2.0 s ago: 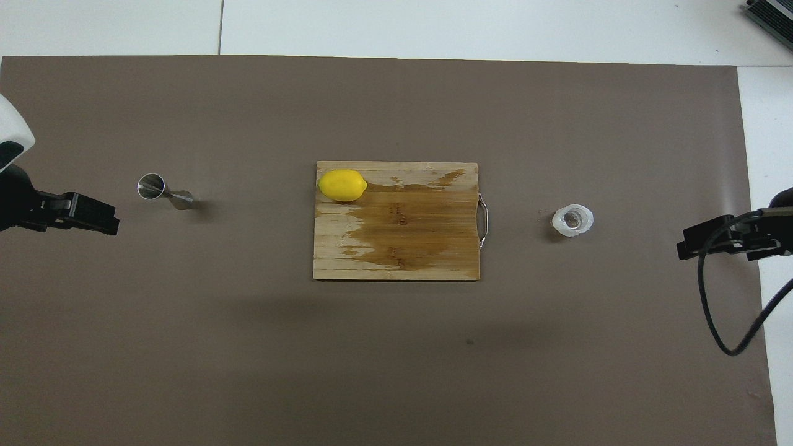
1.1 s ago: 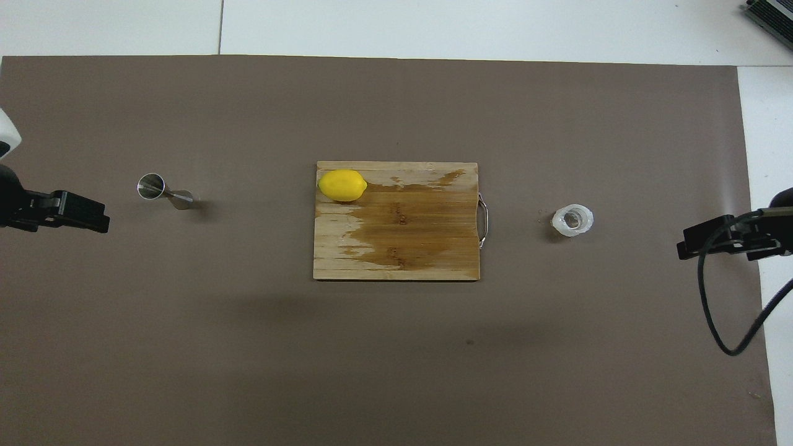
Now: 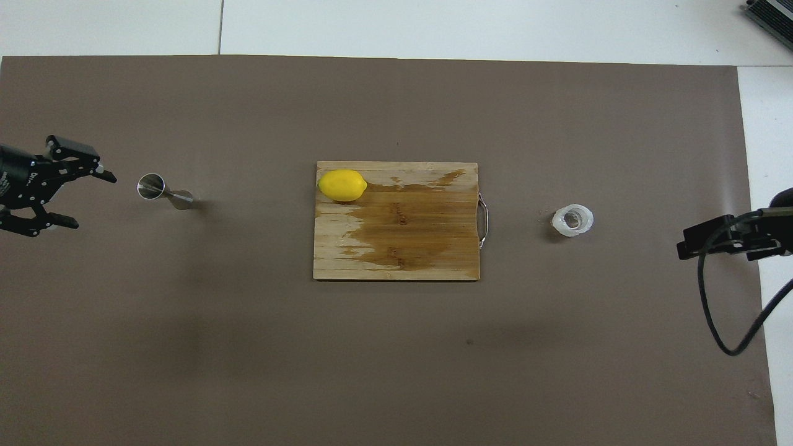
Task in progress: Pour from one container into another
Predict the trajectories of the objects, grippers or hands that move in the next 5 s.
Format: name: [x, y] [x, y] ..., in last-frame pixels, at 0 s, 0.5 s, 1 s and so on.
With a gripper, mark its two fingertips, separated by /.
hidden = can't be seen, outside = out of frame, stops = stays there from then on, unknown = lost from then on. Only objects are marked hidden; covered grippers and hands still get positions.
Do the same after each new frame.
metal jigger: [165, 192] [165, 192] [165, 192] [165, 192] [165, 192] [165, 190] [160, 185] [208, 176] [302, 171] [372, 177] [379, 181]
robot's left gripper: [108, 179]/[72, 221] [101, 155]/[89, 205] [111, 169]/[106, 214] [144, 180]/[149, 223] [153, 172]/[165, 214] [166, 172]/[180, 209] [170, 174]/[173, 181] [231, 161]/[233, 166] [325, 161]/[327, 167] [388, 167]/[391, 173] [402, 172]/[405, 178]

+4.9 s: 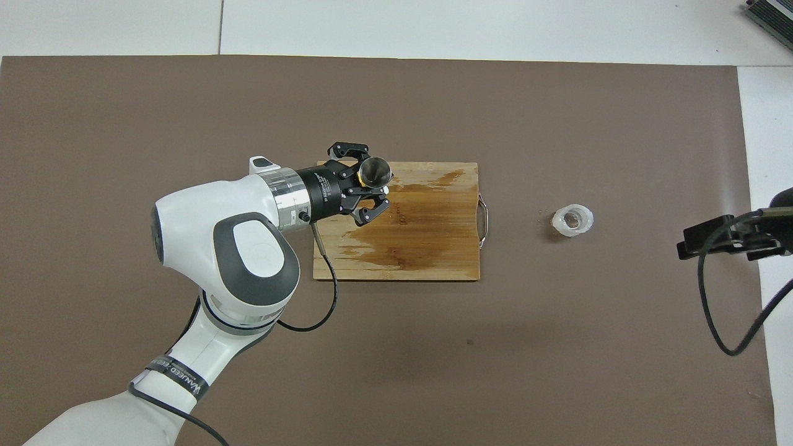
metal jigger: [375, 177] [391, 193] [398, 202] [396, 206] [392, 208] [385, 207] stops
robot's left gripper: [393, 167]/[396, 173] [413, 189]/[415, 194] [410, 192]/[412, 197] [405, 191]/[410, 202] [391, 176]/[411, 218] [374, 163]/[397, 205] [371, 156]/[395, 201] [369, 125]/[385, 178] [355, 108]/[350, 160] [311, 97]/[284, 136] [232, 138]/[184, 149]
robot's right gripper: [749, 252]/[684, 251] [749, 252]/[684, 251] [749, 252]/[684, 251] [749, 252]/[684, 251] [751, 252]/[686, 251] [724, 241]/[664, 255] [682, 183]/[652, 233] [656, 172]/[649, 223] [623, 175]/[623, 222] [595, 188]/[599, 232] [579, 196]/[583, 239]

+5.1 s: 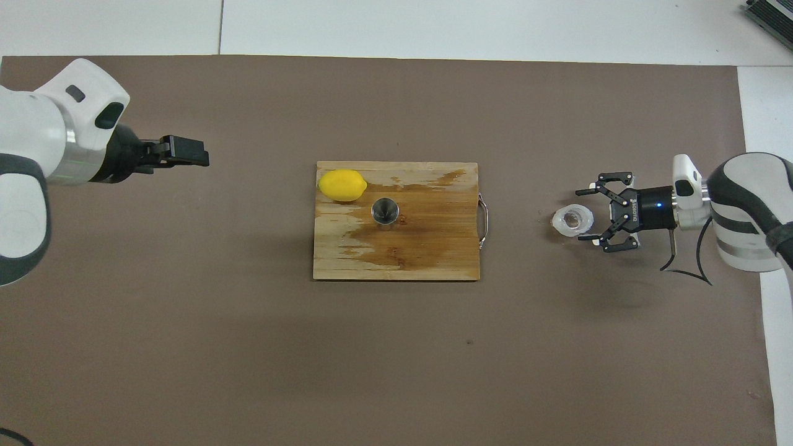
small clear cup: [572, 221] [567, 213] [540, 198] [496, 190] [454, 203] [414, 216] [409, 217] [405, 217] [403, 217] [400, 216] [395, 214]
robot's left gripper: [212, 151]/[162, 159] [130, 194]/[64, 193] [113, 200]/[43, 198] [115, 207]/[47, 202] stops
robot's right gripper: [577, 195]/[580, 237] [563, 202]/[565, 224] [548, 188]/[548, 210] [495, 173]/[492, 197] [440, 189]/[438, 214] [427, 207]/[425, 233] [424, 207]/[423, 233] [420, 206]/[419, 232] [421, 204]/[419, 230] [418, 198]/[415, 224] [413, 198]/[410, 224]

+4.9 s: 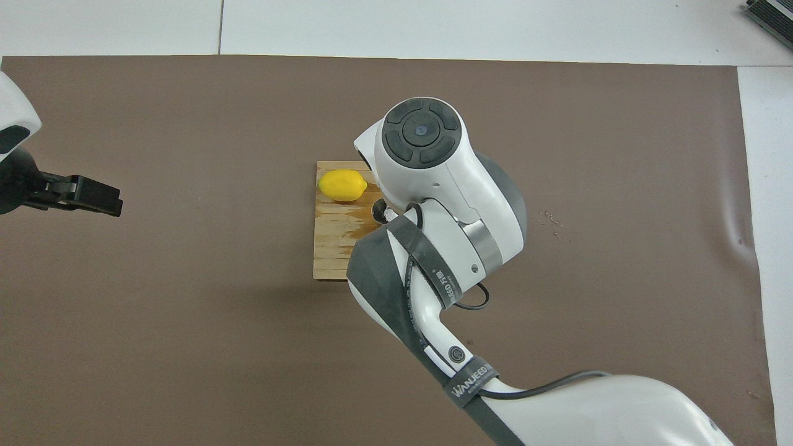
small clear cup: [395, 214] [390, 208] [393, 199] [446, 180] [511, 189] [556, 215] [559, 225] stops
robot's right gripper: [414, 197]/[411, 223] [406, 188]/[402, 214] [406, 182]/[403, 210] [446, 167]/[446, 193] [507, 172]/[509, 197] [559, 211]/[562, 233] [554, 210]/[559, 243] [576, 197]/[582, 243] [610, 209]/[601, 252] [615, 232]/[574, 258] [697, 229]/[633, 231]

